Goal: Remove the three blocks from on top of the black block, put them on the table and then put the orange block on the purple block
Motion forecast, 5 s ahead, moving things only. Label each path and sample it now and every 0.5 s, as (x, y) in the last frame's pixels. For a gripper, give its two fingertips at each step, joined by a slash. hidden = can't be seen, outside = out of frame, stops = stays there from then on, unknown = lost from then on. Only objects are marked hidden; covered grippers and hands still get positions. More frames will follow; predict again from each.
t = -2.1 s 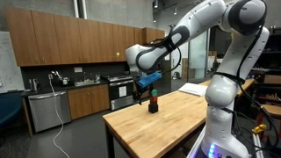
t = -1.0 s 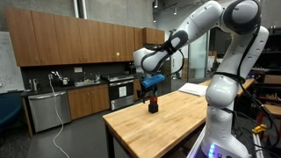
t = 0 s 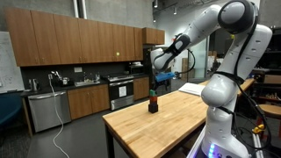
green block: (153, 93) (153, 93) (153, 93) (153, 93) (153, 93) (150, 94) (147, 96) (147, 97) (146, 99) (143, 106) (141, 114)
gripper: (166, 92)/(157, 95) (164, 86)/(156, 89) (160, 84)/(153, 87) (156, 87)/(149, 89) (155, 91)/(149, 94) (153, 95)/(149, 96) (148, 98)/(144, 100) (148, 98)/(144, 100) (147, 99)/(144, 101) (144, 107)/(141, 109) (143, 116)/(139, 118)

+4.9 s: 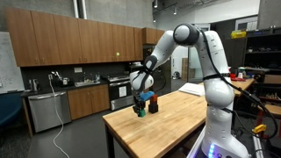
green block: (141, 113) (141, 115) (140, 117) stops
gripper: (143, 114)/(140, 116) (141, 117)/(138, 120) (141, 112)/(135, 117) (142, 104)/(136, 108) (145, 102)/(140, 106) (149, 100)/(144, 105) (151, 99)/(146, 104) (152, 98)/(147, 103) (153, 99)/(148, 104) (155, 99)/(150, 104) (157, 99)/(153, 104)

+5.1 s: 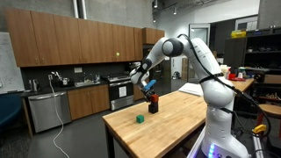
orange block: (155, 98) (154, 98) (154, 99) (152, 99) (148, 100) (143, 103) (141, 108) (142, 108) (147, 111) (160, 118) (160, 118)
purple block: (154, 103) (154, 104) (153, 104) (152, 104) (148, 105) (143, 109) (140, 112) stops
gripper: (157, 100)/(153, 104) (156, 100)/(153, 103) (156, 100)/(153, 104) (154, 100)/(151, 104) (150, 101)/(147, 105) (144, 105)/(141, 109) (142, 110)/(139, 114) (142, 109)/(139, 113) (143, 107)/(139, 112) (141, 104)/(137, 110) (142, 101)/(137, 106)

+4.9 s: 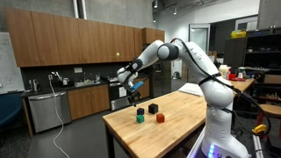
orange block: (160, 118) (160, 118) (160, 118) (160, 118) (160, 118) (160, 118) (161, 117) (156, 115) (148, 109) (142, 105) (140, 104)
gripper: (141, 101)/(136, 106) (147, 101)/(141, 106) (157, 105)/(150, 109) (163, 111)/(154, 115) (165, 111)/(155, 115) (166, 113)/(156, 117) (165, 116)/(159, 118) (160, 113)/(154, 115) (151, 107)/(146, 109) (145, 102)/(142, 105) (142, 102)/(140, 105)

